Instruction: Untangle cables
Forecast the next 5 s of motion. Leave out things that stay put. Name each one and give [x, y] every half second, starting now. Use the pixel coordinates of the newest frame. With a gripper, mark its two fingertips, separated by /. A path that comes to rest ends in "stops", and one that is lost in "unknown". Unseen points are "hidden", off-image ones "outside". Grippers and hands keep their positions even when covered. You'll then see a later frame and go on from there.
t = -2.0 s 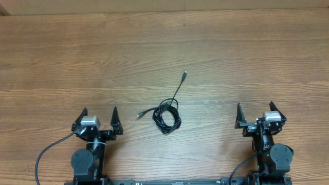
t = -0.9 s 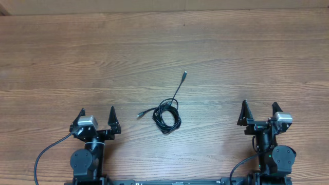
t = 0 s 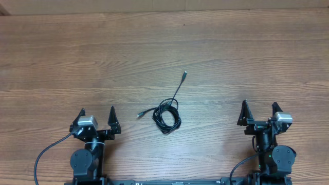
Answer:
robot's left gripper: [85, 110]/[111, 107] [85, 110]/[111, 107] [85, 110]/[112, 107] [81, 109]/[109, 106] [91, 92]/[119, 93] [115, 101]/[137, 93] [132, 123]/[149, 110] [150, 118]/[163, 105] [154, 127]/[166, 117] [152, 128]/[160, 123] [152, 126]/[153, 126]

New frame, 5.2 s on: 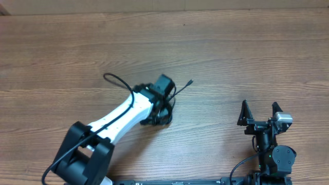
black coiled cable: [165, 107] [173, 93] [180, 92] [191, 88] [201, 96] [205, 100] [205, 100] [204, 100] [203, 102] [198, 109] [197, 111]
robot's left gripper: [152, 116]/[153, 116] [160, 97]/[161, 97] [168, 97]/[169, 97] [180, 91]/[181, 91] [190, 96]/[190, 96] [194, 99]/[196, 100] [192, 98]/[198, 101] [193, 98]/[193, 99] [187, 95]/[192, 95] [158, 71]/[171, 74] [173, 80]/[179, 87]
robot's right gripper: [246, 101]/[273, 103] [232, 107]/[237, 108] [217, 111]/[219, 114] [215, 102]/[215, 109] [204, 97]/[205, 99] [204, 98]/[204, 98] [205, 98]/[205, 98] [204, 98]/[204, 99] [204, 98]/[204, 99] [199, 109]/[199, 109] [198, 110]/[198, 111]

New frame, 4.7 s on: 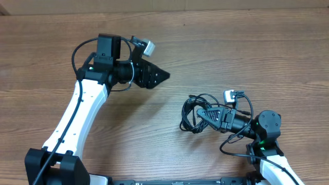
black coiled cable: [196, 113] [197, 109] [199, 104] [201, 102] [180, 84] [168, 82] [161, 90] [155, 99] [152, 103] stops
robot's left gripper: [160, 70]/[170, 76] [175, 88]/[180, 94] [183, 98]/[187, 101] [189, 99]/[189, 99] [168, 78]/[168, 78] [163, 76]/[163, 76] [145, 93]/[159, 85] [137, 114]/[153, 98] [139, 126]/[146, 112] [142, 121]/[144, 116] [143, 121]/[146, 116]
robot's right gripper: [198, 112]/[198, 112] [200, 107]/[200, 107] [202, 102]/[202, 102] [203, 100]/[203, 101] [204, 99]/[204, 108] [204, 98]/[204, 108] [204, 97]/[204, 108] [204, 98]/[204, 110] [204, 97]/[204, 110] [203, 99]/[204, 113] [202, 101]/[205, 112]

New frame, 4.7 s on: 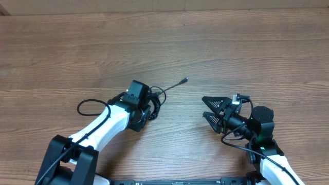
black coiled cable: [153, 103] [155, 103] [158, 102] [165, 94] [171, 92] [177, 92] [182, 92] [176, 92] [167, 97] [161, 119] [160, 127]
robot's left gripper: [143, 121]/[145, 116] [144, 118]/[144, 117] [146, 114]/[146, 114] [153, 104]/[153, 104] [160, 106]/[160, 105] [167, 103]/[167, 103] [172, 105]/[173, 105] [171, 99]/[171, 99] [158, 102]/[158, 101] [152, 109]/[152, 104] [141, 113]/[148, 106]
robot's right gripper: [203, 99]/[204, 112] [201, 103]/[204, 115] [200, 108]/[207, 115] [196, 108]/[201, 112] [183, 111]/[189, 113] [176, 108]/[181, 111] [177, 108]/[178, 109] [175, 113]/[175, 113] [171, 123]/[173, 124] [174, 120]/[177, 121] [178, 123]/[181, 125]

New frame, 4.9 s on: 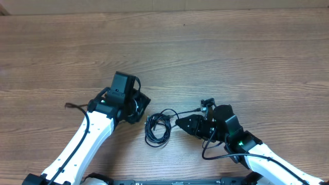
robot's left gripper: [143, 111]/[148, 101] [147, 122]/[151, 121] [150, 122]/[152, 122] [145, 111]/[148, 110] [139, 115]/[146, 111] [153, 123]/[163, 118] [153, 137]/[173, 124] [148, 141]/[161, 126] [150, 142]/[162, 128] [150, 142]/[162, 128] [151, 140]/[161, 130]
robot's right gripper: [177, 122]/[180, 124] [179, 122]/[182, 124] [179, 121]/[184, 123] [180, 120]/[185, 122] [181, 118]/[187, 121] [195, 108]/[202, 114] [199, 112]/[209, 118] [201, 114]/[213, 121] [202, 117]/[216, 127] [202, 119]/[217, 130] [202, 120]/[217, 130]

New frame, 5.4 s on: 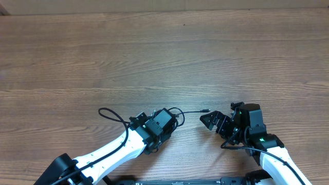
black coiled cable: [163, 123] [171, 120] [179, 116] [184, 114] [183, 113] [182, 113] [181, 113] [180, 110] [183, 105] [186, 99] [165, 97]
robot's left gripper: [150, 143]/[161, 134] [150, 133]/[150, 133] [172, 106]/[172, 107] [169, 106]/[169, 106] [170, 103]/[170, 103] [171, 104]/[171, 105] [171, 104]/[171, 104] [173, 88]/[173, 88] [192, 97]/[192, 97] [186, 86]/[186, 86] [146, 87]/[148, 86]
robot's right gripper: [202, 119]/[217, 129] [202, 117]/[217, 128] [191, 115]/[197, 112] [193, 115]/[197, 110] [195, 113]/[198, 110] [197, 108]/[197, 106] [185, 110]/[185, 110] [180, 104]/[180, 104] [185, 104]/[185, 104] [192, 111]/[198, 113] [189, 112]/[204, 115]

